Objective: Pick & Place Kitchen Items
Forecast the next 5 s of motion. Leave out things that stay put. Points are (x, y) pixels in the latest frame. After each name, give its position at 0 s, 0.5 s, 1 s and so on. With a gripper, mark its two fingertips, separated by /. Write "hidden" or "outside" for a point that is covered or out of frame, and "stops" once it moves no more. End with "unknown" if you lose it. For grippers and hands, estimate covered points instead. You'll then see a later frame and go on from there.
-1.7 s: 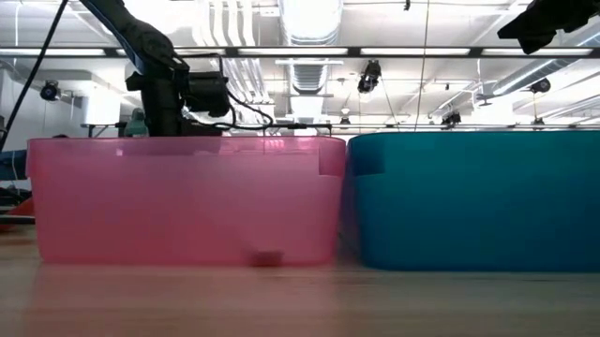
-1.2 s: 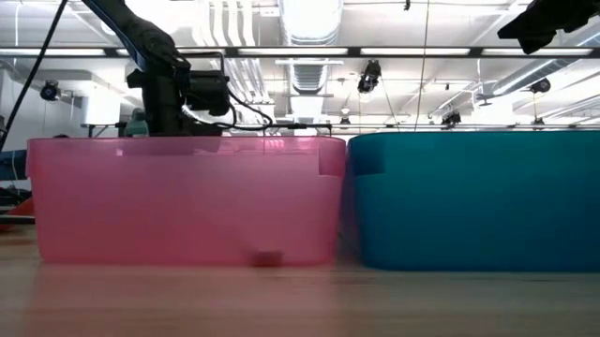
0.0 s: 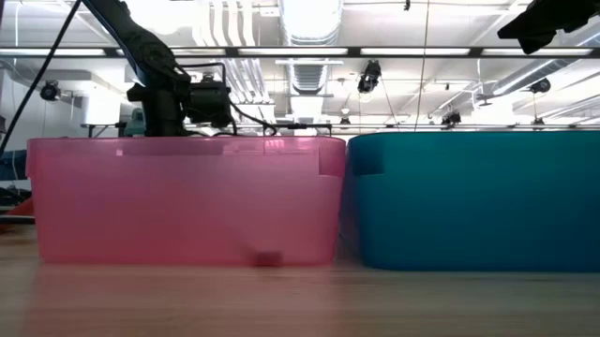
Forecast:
dark serving spoon: hidden hidden hidden (249, 126) (257, 71) (282, 61) (308, 50) (328, 42) (332, 37) (349, 33) (394, 56)
robot's left gripper: (178, 212)/(176, 213) (179, 200)/(177, 202) (188, 167)/(187, 168) (213, 102)/(212, 102) (271, 52)/(271, 49) (298, 20)/(296, 15) (339, 19)/(338, 14) (344, 6)/(344, 1) (344, 9)/(344, 4) (320, 43)/(324, 38) (259, 52)/(264, 49)
robot's right gripper: (499, 37)/(499, 37) (499, 37)/(499, 37) (499, 37)/(499, 37) (489, 16)/(489, 16) outside outside outside/(363, 4) outside/(337, 8) outside/(323, 2) outside (365, 19)/(365, 27)

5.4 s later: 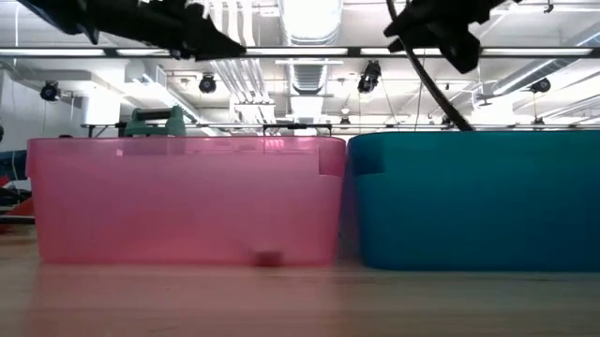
dark serving spoon: (421, 68) (401, 81) (381, 93) (375, 118) (384, 150) hidden hidden hidden hidden hidden hidden
robot's left gripper: (238, 42)/(244, 39) (231, 30)/(237, 30) (231, 32)/(237, 32) (231, 36)/(236, 36) stops
robot's right gripper: (387, 42)/(389, 49) (380, 110)/(384, 115) (379, 109)/(383, 113) (400, 146)/(405, 149) (406, 180)/(416, 184) (392, 122)/(407, 132) (435, 111)/(441, 113) (434, 91)/(438, 93) (445, 84)/(448, 86) (448, 92)/(454, 95) (456, 95)/(461, 97)

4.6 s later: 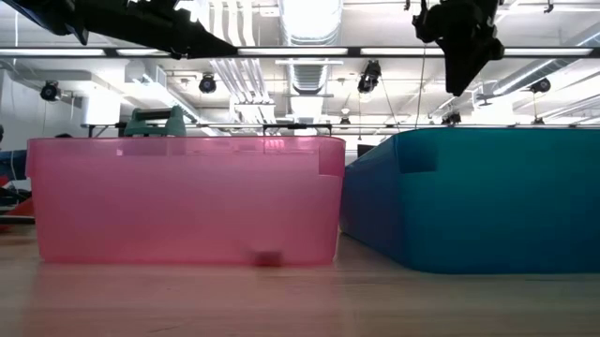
robot's right gripper: (451, 93)/(457, 96) (456, 95)/(461, 97) (460, 110)/(462, 110) (452, 140)/(451, 139) (440, 174)/(436, 172) (438, 199)/(433, 197) (435, 205)/(424, 202) (443, 211)/(435, 209) (431, 213)/(425, 211) (437, 219)/(430, 216) (406, 187)/(408, 185)

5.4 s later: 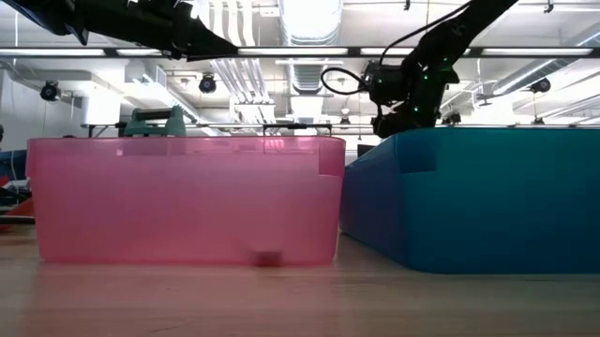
small pink item: hidden hidden hidden hidden hidden hidden hidden hidden (381, 134) (349, 168) hidden
robot's right gripper: (399, 184)/(404, 186) (400, 186)/(410, 189) (407, 198)/(415, 199) (411, 206)/(421, 208) (408, 206)/(417, 207) (411, 216)/(420, 217) (407, 211)/(408, 211) (399, 170)/(399, 170) (361, 146)/(361, 146) (336, 178)/(337, 178) (335, 197)/(335, 197)

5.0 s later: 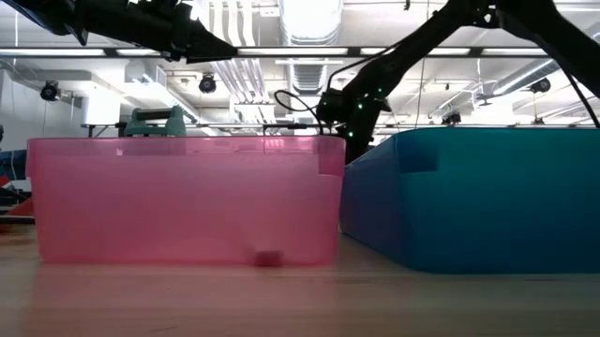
robot's right gripper: (335, 197)/(335, 197) (342, 205)/(343, 205) (334, 200)/(339, 201) (326, 160)/(332, 164) (363, 66)/(366, 73) (424, 44)/(424, 50) (479, 121)/(477, 123) (463, 175)/(458, 174) (458, 209)/(449, 203) (461, 228)/(455, 225) (466, 214)/(465, 214)

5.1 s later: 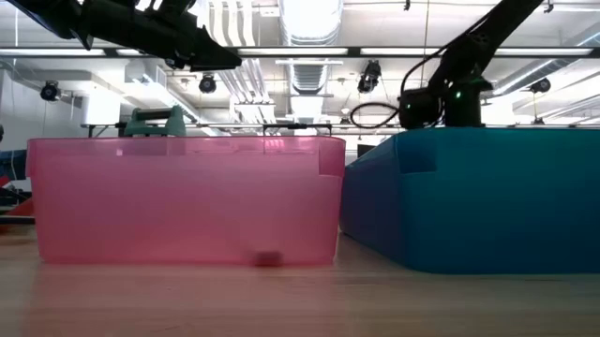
grey plastic knife: hidden (446, 142) (428, 95) (410, 79) (411, 88) hidden hidden hidden hidden hidden hidden
robot's left gripper: (234, 55)/(240, 52) (234, 54)/(240, 52) (234, 55)/(240, 52) (234, 55)/(240, 51) (234, 55)/(240, 52) (233, 58)/(239, 54) (233, 59)/(239, 55) (232, 62)/(238, 58) (232, 68)/(235, 63) (193, 63)/(173, 57) (117, 47)/(48, 36)
robot's right gripper: (466, 209)/(465, 209) (451, 157)/(452, 157) (413, 86)/(413, 87) (390, 68)/(390, 70) (397, 101)/(398, 103) (404, 159)/(408, 163) (402, 98)/(410, 119) (511, 99)/(518, 111) (517, 114)/(520, 117) (481, 87)/(482, 88) (486, 75)/(488, 77)

